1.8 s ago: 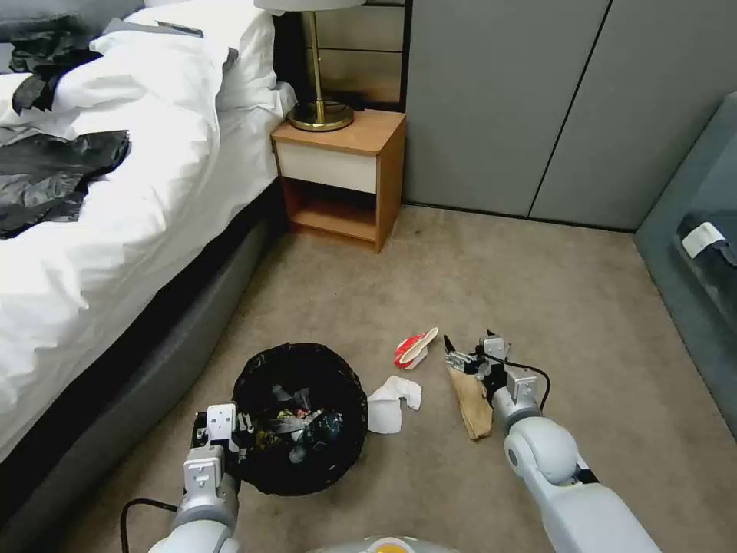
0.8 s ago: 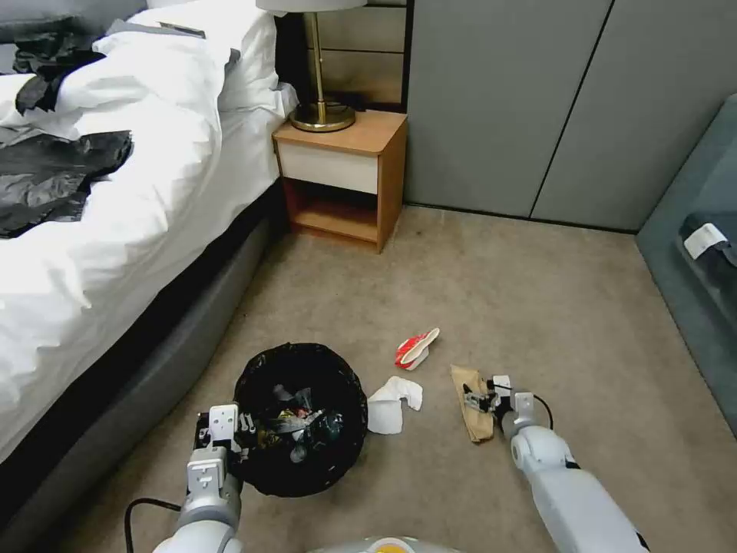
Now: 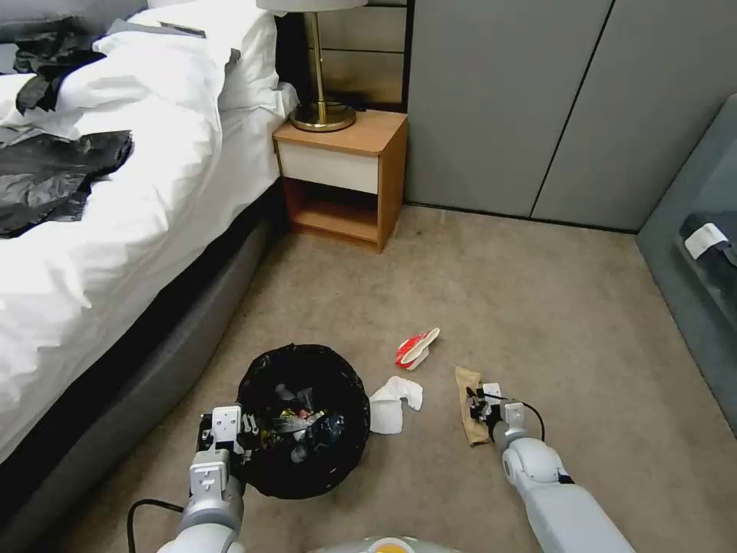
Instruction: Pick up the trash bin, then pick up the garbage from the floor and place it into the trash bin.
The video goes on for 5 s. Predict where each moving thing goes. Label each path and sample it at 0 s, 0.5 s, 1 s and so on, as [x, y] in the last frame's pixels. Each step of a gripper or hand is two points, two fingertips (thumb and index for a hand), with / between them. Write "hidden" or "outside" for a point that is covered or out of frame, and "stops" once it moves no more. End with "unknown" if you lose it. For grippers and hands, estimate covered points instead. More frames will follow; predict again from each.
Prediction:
brown paper bag: [473, 406] [471, 387] [390, 323] [357, 348] [325, 374] [298, 398] [299, 419] [297, 430] [292, 427] [289, 421] [290, 421]
robot's left gripper: [244, 401]/[244, 401] [246, 401]/[246, 401] [249, 402]/[249, 402] [255, 402]/[255, 402] [262, 402]/[263, 402] [262, 404]/[263, 404] [259, 402]/[259, 402] [251, 401]/[251, 401] [240, 397]/[240, 397] [235, 390]/[235, 390] [237, 389]/[237, 389]
robot's right gripper: [474, 390]/[470, 390] [469, 365]/[469, 365] [383, 303]/[383, 303] [311, 383]/[311, 384] [314, 373]/[307, 381] [323, 364]/[294, 395] [336, 363]/[293, 409] [372, 301]/[319, 345] [473, 300]/[410, 319] [475, 323]/[417, 337] [436, 312]/[390, 325]

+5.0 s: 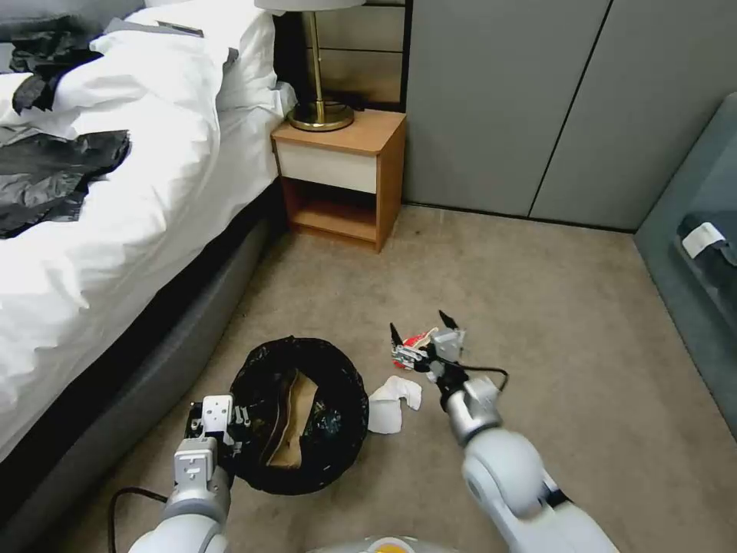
white tissue: [391, 404] [391, 404] [388, 406] [388, 406] [389, 406] [394, 407] [394, 407] [396, 404] [392, 402] [393, 400] [393, 327]
crushed red paper cup: [416, 349] [416, 349] [410, 357] [419, 363] [398, 364] [451, 387] [459, 392] stops
robot's right gripper: [436, 312]/[390, 325] [408, 344]/[372, 358] [409, 380]/[376, 396] [411, 392]/[380, 407] [403, 394]/[382, 404] [421, 397]/[387, 412] [419, 395]/[386, 410] [414, 388]/[386, 401] [399, 396]/[390, 400] [398, 396]/[398, 396] [399, 316]/[399, 316]

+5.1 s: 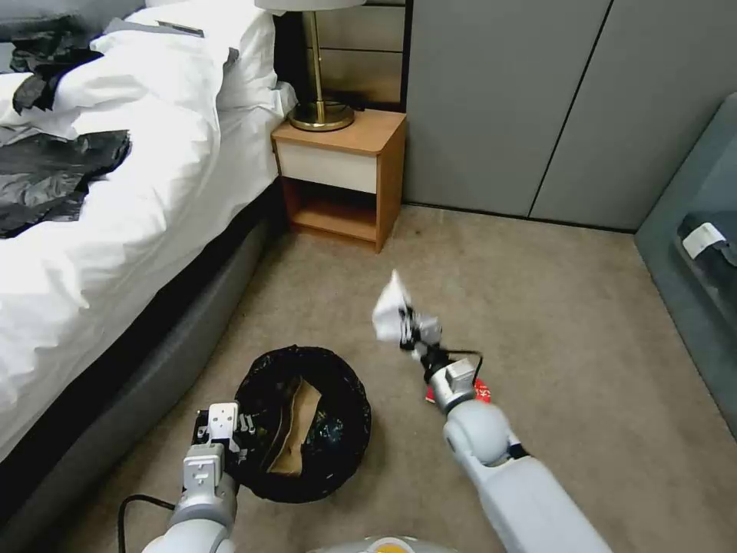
black-lined trash bin: [302, 424] [304, 422] [306, 421] [308, 422] [308, 421] [308, 419] [313, 420] [316, 420] [312, 415] [309, 409] [305, 411]
brown paper bag: [294, 427] [295, 425] [297, 423] [297, 423] [298, 422] [298, 421] [302, 422] [303, 422] [299, 414] [296, 408] [293, 410]
white tissue: [393, 309] [354, 356] [315, 404] [312, 416] [306, 444] [321, 449] [340, 429] [331, 422] [324, 418] [321, 413] [316, 415]
robot's left gripper: [241, 397]/[242, 397] [243, 395]/[244, 395] [246, 394]/[246, 394] [247, 394]/[247, 394] [248, 393]/[248, 393] [247, 392]/[247, 392] [253, 391]/[253, 391] [256, 392]/[256, 392] [252, 385]/[253, 385] [250, 380]/[250, 380] [246, 383]/[246, 383]
robot's right gripper: [396, 292]/[396, 292] [330, 324]/[330, 324] [311, 402]/[310, 403] [320, 397]/[309, 409] [340, 392]/[306, 433] [364, 390]/[326, 440] [383, 376]/[338, 404] [372, 379]/[326, 393] [383, 405]/[338, 421] [399, 425]/[355, 448] [397, 414]/[351, 440]

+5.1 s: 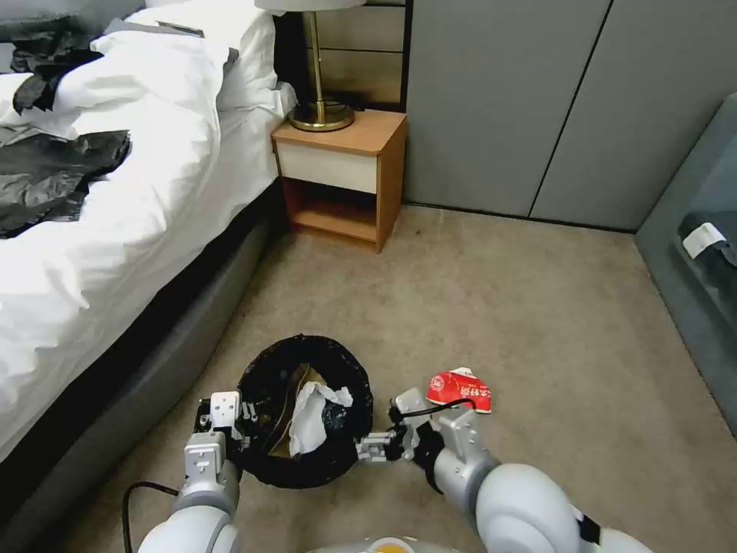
crushed red paper cup: [459, 392] [459, 392] [459, 392] [459, 392] [459, 392] [459, 392] [456, 389] [448, 385] [442, 379] [441, 365] [379, 358]
robot's right gripper: [397, 398]/[350, 425] [449, 309]/[388, 337] [494, 344]/[433, 358] [510, 338]/[459, 358] [491, 365]/[456, 389] [483, 368]/[452, 389] [484, 373]/[453, 390] [458, 381]/[436, 392] [450, 383]/[444, 386] [449, 377]/[448, 377] [421, 317]/[420, 318]

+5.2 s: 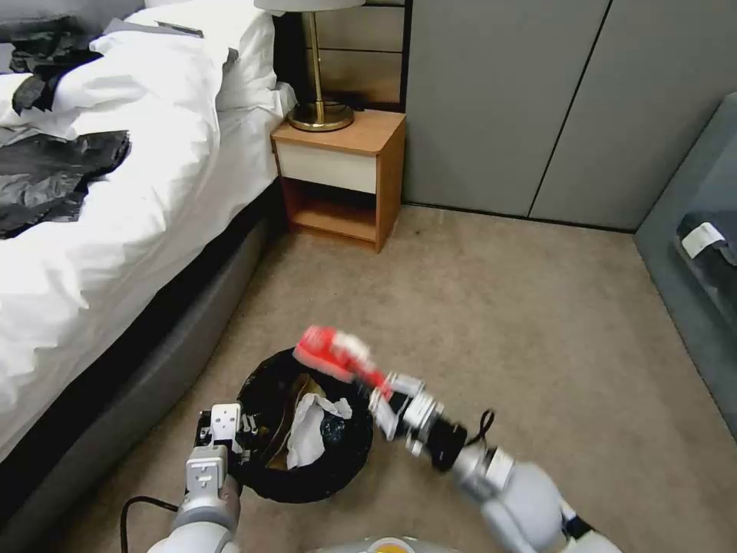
crushed red paper cup: [339, 358] [317, 417] [311, 400] [322, 406] [333, 411] stops
robot's right gripper: [376, 330]/[375, 330] [323, 422]/[322, 423] [317, 405]/[317, 406] [331, 395]/[315, 419] [350, 384]/[318, 435] [348, 336]/[310, 385] [448, 269]/[387, 296] [482, 301]/[425, 317] [481, 311]/[425, 326] [482, 312]/[426, 327] [480, 305]/[424, 321]

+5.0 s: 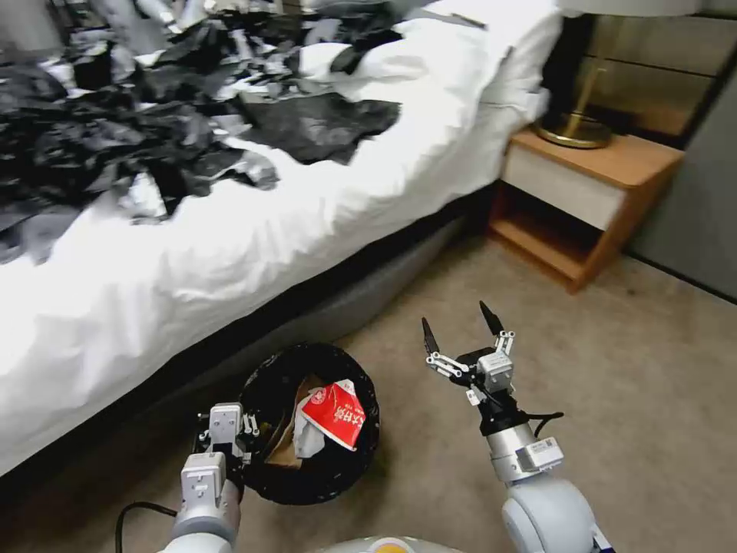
human hand on the left: outside outside outside [137, 91]/[146, 113] [256, 76]/[260, 98] [366, 71]/[371, 91] [476, 74]/[479, 96] [564, 81]/[565, 105] outside outside outside
human hand on the right: outside outside outside [123, 89]/[122, 106] [244, 74]/[241, 90] [356, 69]/[352, 84] [467, 72]/[460, 87] [555, 79]/[547, 96] outside outside outside

